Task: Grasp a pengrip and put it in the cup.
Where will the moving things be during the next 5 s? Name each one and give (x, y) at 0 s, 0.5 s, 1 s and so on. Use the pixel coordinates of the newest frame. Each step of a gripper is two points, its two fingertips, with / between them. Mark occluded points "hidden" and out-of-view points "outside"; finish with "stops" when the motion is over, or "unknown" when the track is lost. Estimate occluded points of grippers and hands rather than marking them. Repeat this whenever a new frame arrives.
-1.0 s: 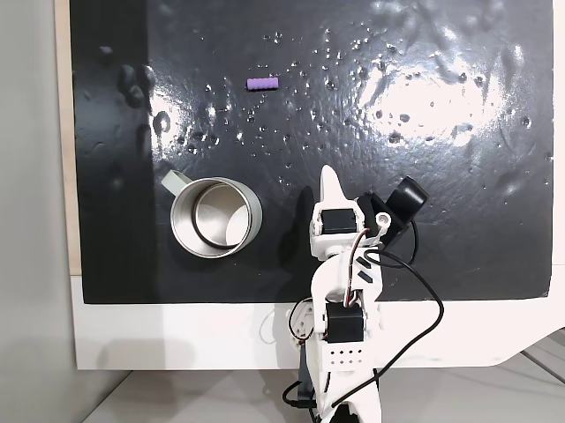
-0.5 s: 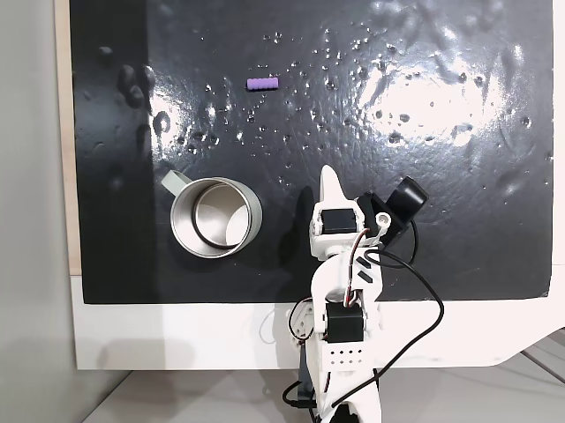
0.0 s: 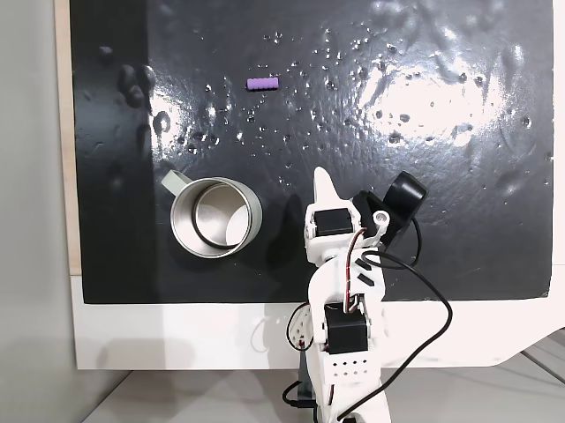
gripper: (329, 168)/(329, 168) (305, 124)/(307, 117) (288, 95)/(296, 67) (279, 85)/(285, 58) (272, 88)/(277, 63) (271, 96)/(274, 77) (270, 93)/(270, 91) (260, 57)/(260, 56) (244, 128)/(244, 126) (204, 203)/(203, 202) (203, 223)/(194, 214)

